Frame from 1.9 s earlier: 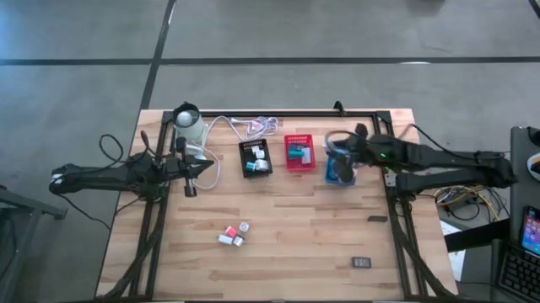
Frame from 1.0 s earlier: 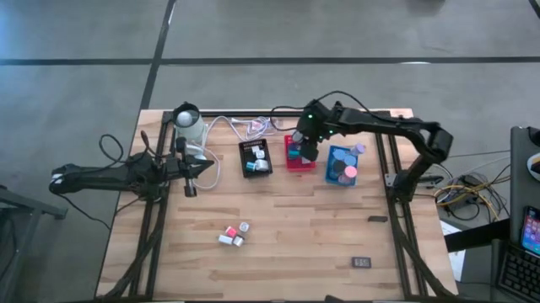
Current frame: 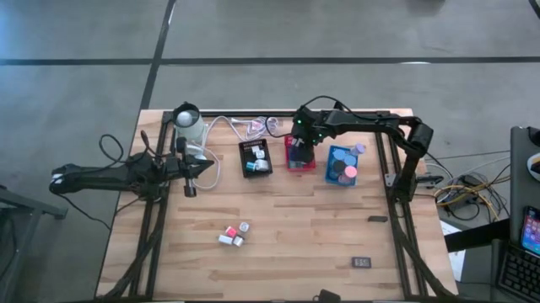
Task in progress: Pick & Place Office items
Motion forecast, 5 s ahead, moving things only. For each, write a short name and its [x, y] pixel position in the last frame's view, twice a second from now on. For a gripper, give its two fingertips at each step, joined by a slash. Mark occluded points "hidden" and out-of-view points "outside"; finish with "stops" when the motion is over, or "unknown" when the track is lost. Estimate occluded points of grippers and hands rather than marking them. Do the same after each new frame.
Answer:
robot's right gripper: [300, 148]/[301, 141] [300, 148]/[302, 141] [297, 144]/[299, 136] [299, 133]/[299, 126] [340, 136]/[340, 136] [349, 151]/[349, 151] [344, 160]/[344, 160] [340, 167]/[340, 167] [343, 164]/[343, 164] stops

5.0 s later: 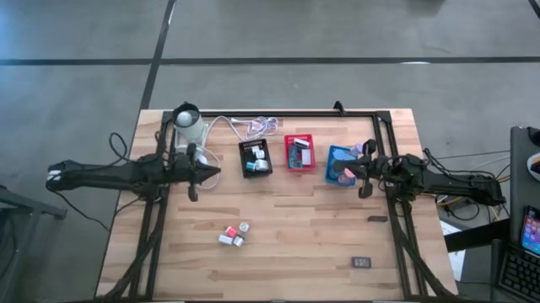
small purple bottle: [244, 228] [244, 228] [244, 228] hidden hidden hidden hidden hidden [246, 192] [235, 181] [224, 169]
robot's left gripper: [221, 170]/[221, 170] [232, 178]/[232, 179] [239, 191]/[242, 199] [241, 215]/[248, 227] [246, 223]/[254, 235] [241, 221]/[249, 233] [243, 217]/[250, 230] [245, 222]/[247, 228] [250, 202]/[250, 210] [236, 178]/[235, 187] [221, 158]/[221, 168]

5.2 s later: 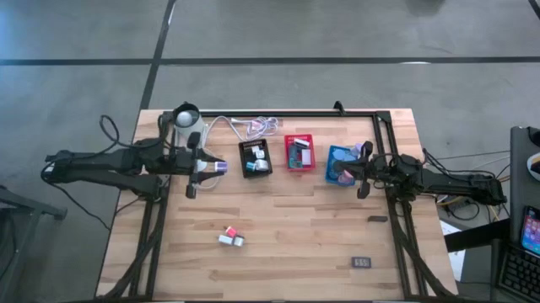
small purple bottle: [221, 167] [215, 168] [210, 171] [212, 173] [209, 165] [203, 144] [219, 129] [243, 136] [246, 145] [248, 150] [247, 152]
robot's left gripper: [219, 159]/[218, 168] [214, 161]/[214, 170] [214, 169]/[214, 177] [215, 170]/[215, 178] [216, 170]/[216, 178] [203, 139]/[206, 147] [222, 124]/[226, 131] [244, 128]/[246, 135] [248, 139]/[250, 145] [250, 146]/[251, 152] [250, 147]/[251, 154]
robot's right gripper: [339, 164]/[339, 164] [342, 160]/[342, 160] [344, 159]/[344, 159] stops

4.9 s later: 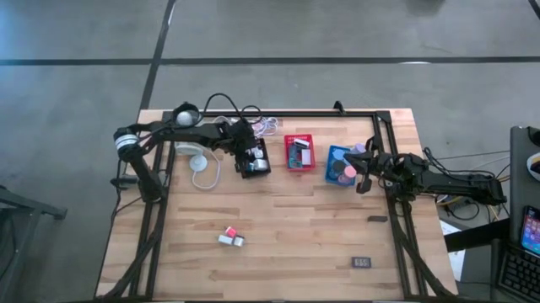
robot's left gripper: [250, 147]/[251, 154] [251, 145]/[252, 153] [242, 140]/[244, 148] [230, 144]/[230, 146] [221, 149]/[221, 149] [218, 154]/[218, 155] [218, 164]/[218, 164] [218, 170]/[218, 170] stops
robot's right gripper: [344, 155]/[344, 155] [344, 155]/[344, 155] [343, 155]/[344, 155] [342, 156]/[342, 156] [341, 156]/[341, 156] [341, 156]/[341, 156] [341, 156]/[341, 156] [341, 156]/[341, 156] [341, 156]/[341, 156] [341, 156]/[341, 156] [351, 171]/[351, 171]

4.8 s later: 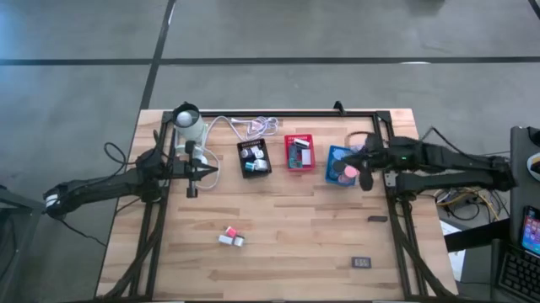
robot's right gripper: [340, 159]/[340, 159] [364, 183]/[364, 183] [372, 204]/[372, 204] [368, 216]/[370, 210] [356, 253]/[356, 243] [360, 268]/[359, 256] [361, 269]/[360, 255] [361, 272]/[360, 257] [362, 269]/[362, 254] [361, 265]/[361, 253] [363, 259]/[363, 256]

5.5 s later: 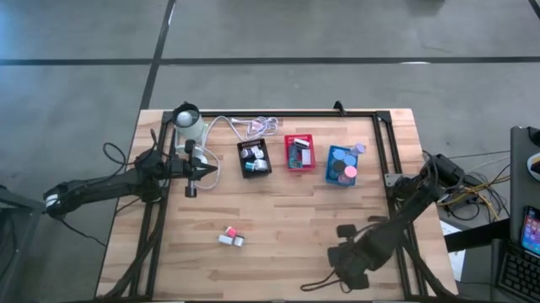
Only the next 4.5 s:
flat dark labelled box: hidden hidden [342, 208] [356, 190] [357, 192] [356, 187] [351, 176] [341, 159] [321, 146] hidden
robot's left gripper: [217, 167]/[217, 168] [217, 167]/[217, 168] [217, 167]/[217, 168] [216, 164]/[216, 165] [216, 156]/[216, 157] stops
robot's right gripper: [344, 262]/[343, 259] [322, 250]/[321, 247] [338, 209]/[338, 206] [353, 195]/[352, 192] [352, 197]/[351, 195] [351, 190]/[351, 187] [347, 184]/[347, 181] [338, 162]/[338, 159] [318, 149]/[319, 147] [299, 149]/[299, 147]

